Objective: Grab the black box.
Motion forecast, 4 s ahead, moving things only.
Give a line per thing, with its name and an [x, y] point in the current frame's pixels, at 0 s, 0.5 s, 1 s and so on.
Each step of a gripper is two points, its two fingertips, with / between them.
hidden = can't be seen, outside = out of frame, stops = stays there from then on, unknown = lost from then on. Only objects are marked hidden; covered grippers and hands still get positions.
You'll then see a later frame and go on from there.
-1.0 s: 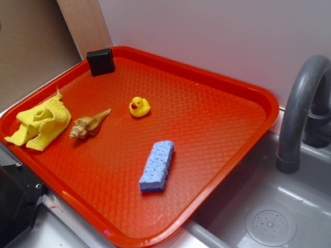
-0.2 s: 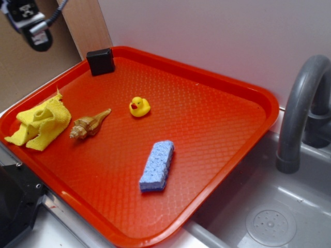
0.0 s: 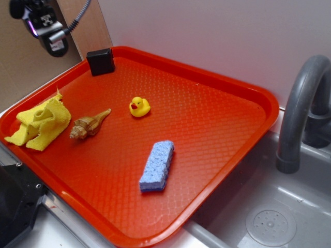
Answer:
robot's right gripper: [41, 35]/[57, 48] [65, 30]/[74, 49] [81, 30]/[84, 50] [95, 34]/[92, 54] [97, 44]/[92, 62] [93, 50]/[87, 68] [92, 57]/[84, 73] [99, 71]/[94, 82] [100, 72]/[95, 83]

